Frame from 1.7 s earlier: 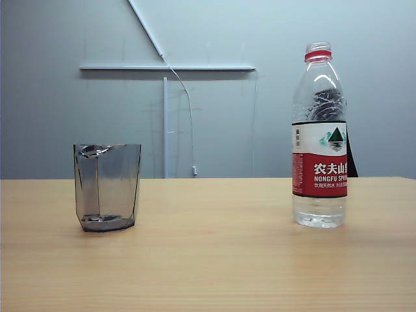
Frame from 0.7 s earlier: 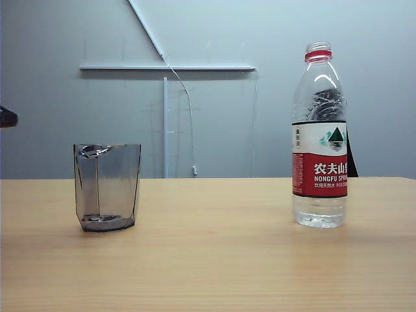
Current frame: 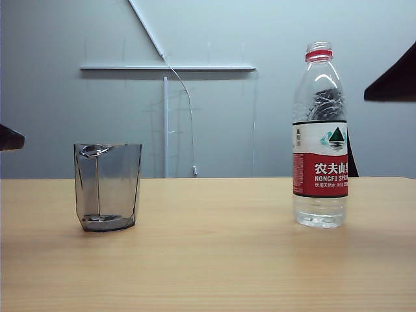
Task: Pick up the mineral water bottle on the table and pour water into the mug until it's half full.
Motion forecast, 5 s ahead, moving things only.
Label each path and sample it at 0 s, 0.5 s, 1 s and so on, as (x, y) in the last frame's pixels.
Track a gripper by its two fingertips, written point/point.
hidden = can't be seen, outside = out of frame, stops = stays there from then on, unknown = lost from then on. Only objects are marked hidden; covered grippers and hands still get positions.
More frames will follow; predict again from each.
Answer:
clear water bottle with red label: (319, 138) (319, 138) (319, 138) (319, 138) (319, 138) (318, 138) (297, 129) (224, 96) (191, 101) (187, 112) (197, 121)
robot's left gripper: (27, 141)/(27, 141) (27, 141)/(27, 141) (27, 141)/(27, 141) (27, 141)/(27, 141) (27, 141)/(27, 141) (27, 141)/(27, 141) (17, 131)/(17, 131) (3, 118)/(3, 118) outside stops
robot's right gripper: (370, 94)/outside (321, 140)/(377, 147) (290, 158)/(343, 163) (284, 144)/(335, 150) (287, 145)/(332, 150) (292, 145)/(328, 150) (268, 130)/(302, 132) (194, 109)/(223, 102) (171, 128)/(190, 108) (184, 138)/(195, 110) (202, 151)/(205, 120)

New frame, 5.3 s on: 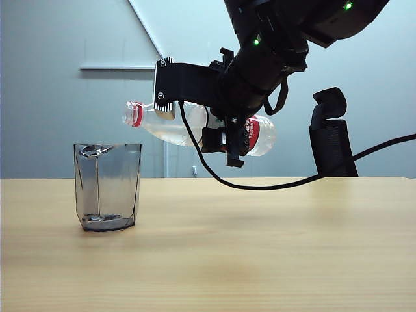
clear water bottle with red label: (202, 125) (200, 124) (201, 124) (202, 123) (202, 122) (205, 122) (205, 122) (204, 118) stops
robot's right gripper: (204, 151)/(204, 120) (204, 148)/(200, 115) (206, 146)/(201, 114) (205, 145)/(201, 113) (206, 145)/(202, 113) (209, 144)/(204, 113) (209, 144)/(204, 112) (208, 142)/(204, 113) (207, 134)/(203, 106) (208, 142)/(205, 114) (199, 142)/(209, 117)

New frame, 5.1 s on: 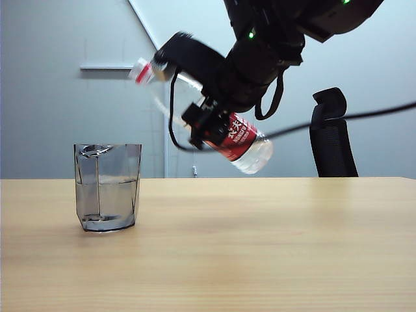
clear water bottle with red label: (202, 116) (236, 105) (284, 120) (289, 128) (297, 138) (304, 137) (301, 137) stops
robot's right gripper: (195, 138)/(210, 117) (187, 93)/(215, 94) (267, 129)/(294, 138) (264, 135)/(291, 141) (271, 145)/(299, 151) (271, 147)/(313, 156) (264, 157)/(313, 168) (303, 161)/(355, 176) (284, 107)/(326, 135) (310, 46)/(310, 47) (320, 7)/(320, 8)

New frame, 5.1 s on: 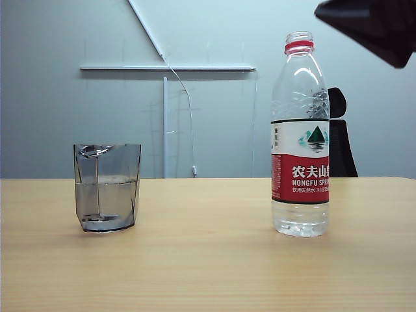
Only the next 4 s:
robot's right gripper: (318, 12)/(319, 13) (308, 82)/(308, 82) (359, 84)/(359, 84) outside outside outside outside stops

